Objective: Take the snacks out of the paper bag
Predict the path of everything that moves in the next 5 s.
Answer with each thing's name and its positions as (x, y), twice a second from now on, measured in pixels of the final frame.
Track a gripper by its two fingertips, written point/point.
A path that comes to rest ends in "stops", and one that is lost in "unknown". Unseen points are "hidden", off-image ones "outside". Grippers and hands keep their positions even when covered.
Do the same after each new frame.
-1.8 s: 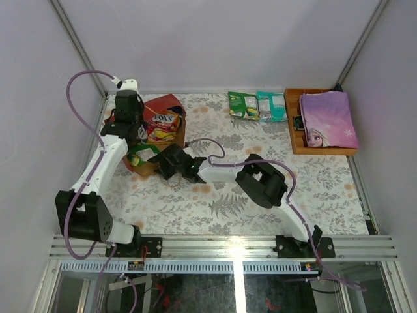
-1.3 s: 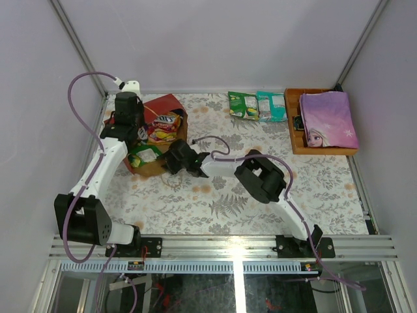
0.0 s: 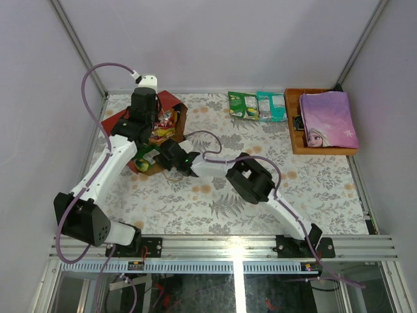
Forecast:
red and brown paper bag: (146, 132) (146, 131) (148, 130) (149, 127) (150, 123) stops
green snack packet: (147, 156) (165, 154) (199, 141) (201, 116) (207, 109) (209, 110) stops
robot's left gripper: (148, 111)/(148, 111) (144, 112)/(144, 112) (137, 112)/(137, 112) (132, 109)/(132, 109) stops
robot's right gripper: (154, 158)/(154, 158) (168, 155)/(168, 155) (203, 134)/(203, 134) (210, 108)/(210, 108) (212, 101)/(212, 101) (214, 103)/(218, 105) (224, 92)/(242, 91) (204, 91)/(220, 90) (209, 111)/(223, 118) (201, 96)/(214, 101) (196, 116)/(206, 122)

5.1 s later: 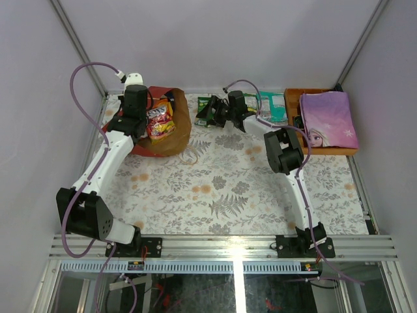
orange Fox's candy packet: (160, 120) (160, 120) (160, 120) (160, 120) (160, 120) (160, 120) (160, 120) (160, 120) (163, 125) (184, 135) (248, 153)
robot's right gripper: (197, 116)/(207, 122) (198, 117)/(208, 122) (196, 115)/(206, 120) (199, 108)/(209, 114) (201, 106)/(210, 113) (197, 116)/(207, 117) (166, 135)/(178, 142) (167, 135)/(176, 141) (171, 135)/(171, 135) (186, 129)/(186, 129) (255, 163)/(268, 172)

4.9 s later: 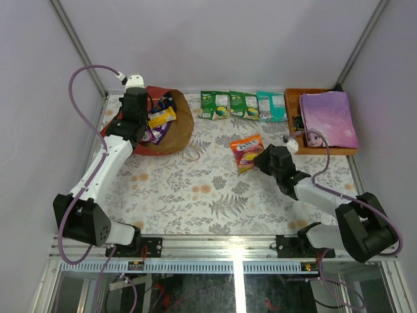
red and brown paper bag: (150, 122) (150, 122) (150, 122) (150, 122) (150, 123) (150, 123) (150, 123) (151, 124) (156, 127) (163, 135) (159, 141)
orange Fox's candy packet: (248, 153) (252, 153) (254, 151) (253, 145) (266, 139) (271, 139) (276, 140) stops
small yellow snack packet: (162, 117) (162, 118) (162, 118) (163, 118) (163, 118) (163, 118) (164, 118) (164, 119) (168, 122) (175, 134) (177, 142)
purple candy packet: (155, 130) (155, 130) (156, 130) (156, 131) (156, 131) (156, 131) (156, 131) (157, 132) (161, 135) (167, 147) (166, 155)
dark blue snack packet: (165, 104) (165, 104) (166, 104) (166, 104) (166, 105) (166, 105) (166, 106) (167, 106) (168, 106) hidden (182, 131)
robot's left gripper: (135, 111)/(135, 111) (135, 111)/(135, 111) (136, 112)/(136, 112) (136, 112)/(136, 112) (138, 113)/(138, 113) (138, 112)/(138, 112) (139, 112)/(139, 112) (144, 107)/(144, 107) (165, 109)/(165, 109) (152, 136)/(152, 136) (155, 142)/(155, 142)
robot's right gripper: (253, 158)/(260, 163) (262, 129)/(282, 137) (246, 154)/(265, 158) (248, 145)/(268, 148) (258, 140)/(277, 140) (269, 140)/(289, 137) (270, 133)/(288, 135) (258, 131)/(278, 134) (185, 128)/(194, 134) (183, 127)/(188, 136) (189, 138)/(197, 149)

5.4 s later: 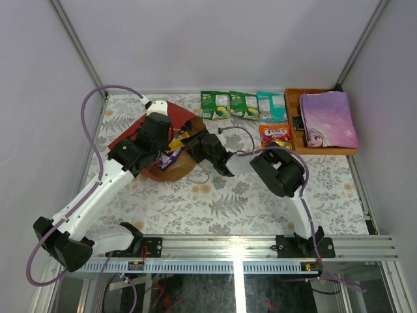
small yellow snack packet: (179, 141) (181, 143) (196, 142) (232, 136) (258, 130) (267, 123) (274, 119) (275, 121) stops
robot's right gripper: (182, 140)/(188, 150) (182, 141)/(184, 146) (191, 149)/(192, 150) (230, 151)/(231, 152) (261, 128)/(263, 130) (271, 122)/(272, 124) (279, 114)/(282, 121) (281, 108)/(289, 125) (222, 120)/(240, 124) (191, 149)/(204, 151) (177, 150)/(186, 155)

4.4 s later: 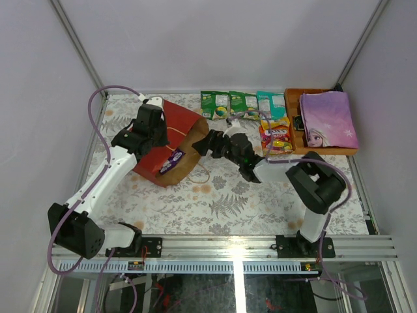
purple candy packet: (168, 158) (168, 158) (168, 159) (167, 161) (181, 165) (201, 164) (219, 157) (236, 149) (243, 143) stops
robot's left gripper: (165, 138)/(165, 138) (164, 138)/(164, 138) (167, 138)/(167, 138) (164, 136)/(164, 136) (157, 135)/(157, 135) (156, 135)/(156, 135) (157, 135)/(157, 135) (159, 136)/(159, 136) (161, 136)/(161, 136) (159, 136)/(159, 136) (149, 139)/(149, 139)
robot's right gripper: (193, 145)/(206, 146) (178, 147)/(187, 153) (176, 158)/(186, 165) (171, 167)/(171, 167) (173, 167)/(173, 167) (220, 149)/(220, 149) (234, 133)/(234, 133) (243, 164)/(243, 164) (243, 157)/(243, 157) (243, 141)/(246, 158) (200, 120)/(218, 126)

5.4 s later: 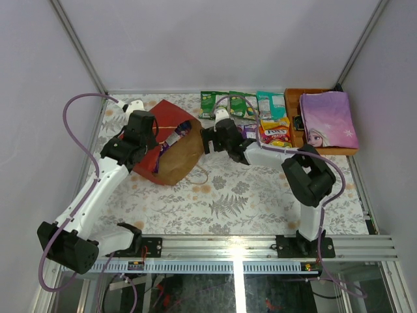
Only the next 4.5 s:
red and brown paper bag: (162, 142) (163, 142) (161, 142) (150, 143) (156, 145) (162, 144) (150, 145) (127, 152) (122, 156) (124, 157)
purple candy packet: (161, 152) (161, 152) (158, 152) (148, 151) (153, 152) (157, 152) (154, 151) hidden (126, 160) (126, 160)
dark blue snack packet: (182, 129) (182, 130) (180, 130) (172, 132) (179, 137) (182, 140) (169, 139) (156, 136) (147, 139) (146, 139)
robot's left gripper: (148, 139)/(148, 139) (149, 140)/(149, 140) (145, 142)/(145, 142) (134, 142)/(134, 142) (135, 144)/(135, 144) (144, 140)/(144, 140) (140, 152)/(140, 152) (130, 156)/(130, 156) (116, 148)/(116, 148) (113, 139)/(113, 139)
robot's right gripper: (204, 145)/(222, 139) (202, 145)/(219, 135) (200, 132)/(201, 132) (185, 135)/(185, 135) (200, 138)/(200, 138) (211, 145)/(211, 145) (186, 145)/(186, 145) (159, 144)/(159, 144) (186, 144)/(201, 142) (155, 152)/(161, 163)

